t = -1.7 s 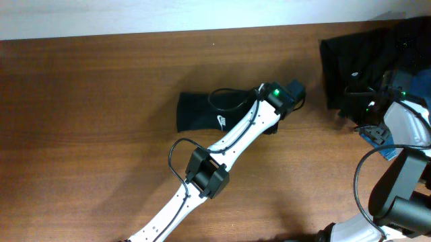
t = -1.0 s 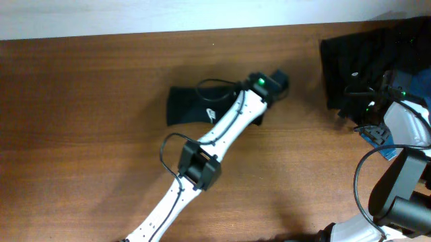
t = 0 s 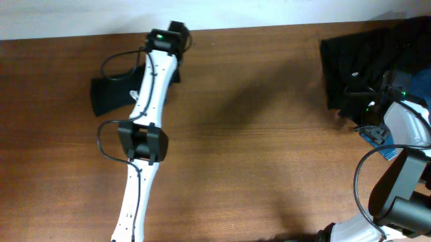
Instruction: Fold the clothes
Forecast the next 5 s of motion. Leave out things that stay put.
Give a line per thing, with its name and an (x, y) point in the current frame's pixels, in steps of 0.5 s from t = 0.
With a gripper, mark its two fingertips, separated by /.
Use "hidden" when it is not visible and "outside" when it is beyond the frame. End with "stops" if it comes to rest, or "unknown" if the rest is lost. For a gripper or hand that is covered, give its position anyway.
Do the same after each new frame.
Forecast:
folded black Nike garment: (135, 85) (69, 100) (22, 109) (13, 110) stops
robot's left gripper: (152, 83)/(154, 83) (90, 92)/(92, 92) (34, 111)/(35, 109) (16, 100)/(26, 88) (27, 96)/(36, 89) (20, 96)/(20, 96) (7, 50)/(7, 50) (116, 98)/(116, 98) (86, 111)/(86, 111) (55, 107)/(55, 107) (55, 120)/(55, 120)

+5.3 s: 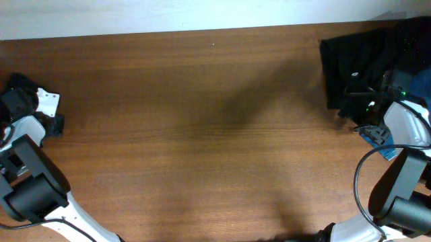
robot's left gripper: (52, 123)/(52, 123) (46, 111)/(46, 111) (42, 106)/(42, 106) (39, 87)/(41, 87) (36, 79)/(64, 77) (21, 128)/(21, 128) outside (0, 145)/(0, 145) (0, 146)/(0, 146) outside outside

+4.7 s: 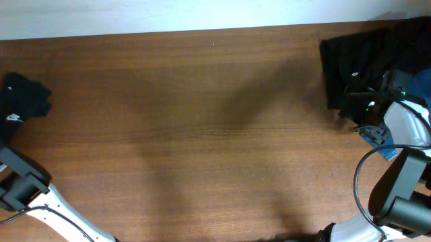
robot's left gripper: outside outside (2, 152)/(2, 152) (36, 142)/(36, 142) outside/(8, 95) (17, 107)/(45, 87) (67, 107)/(94, 91) (131, 100)/(166, 100) (150, 105)/(184, 109) (149, 110)/(186, 119) (141, 142)/(178, 160)

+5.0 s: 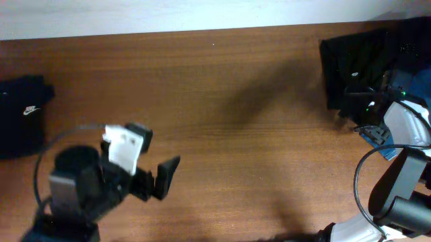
robot's left gripper: (141, 142)/(178, 160) (138, 142)/(174, 159) (134, 148)/(170, 160) (121, 155)/(157, 158) stops
robot's right gripper: (344, 116)/(370, 135) (344, 116)/(370, 135) (344, 116)/(370, 135) (344, 116)/(370, 135) (344, 116)/(370, 135) (344, 116)/(370, 135) (344, 116)/(370, 135) (344, 116)/(370, 135) (344, 116)/(370, 135) (344, 116)/(370, 135) (360, 85)/(392, 106)

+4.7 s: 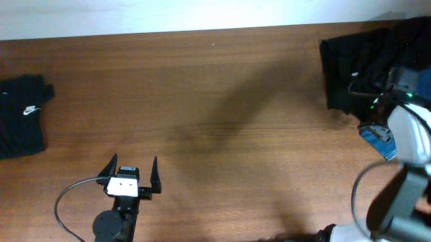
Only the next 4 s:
robot's right gripper: (349, 110)/(375, 129) (355, 81)/(390, 99) (354, 133)/(396, 134) (327, 131)/(359, 130) (316, 135)/(345, 137) (305, 142)/(338, 145) stops

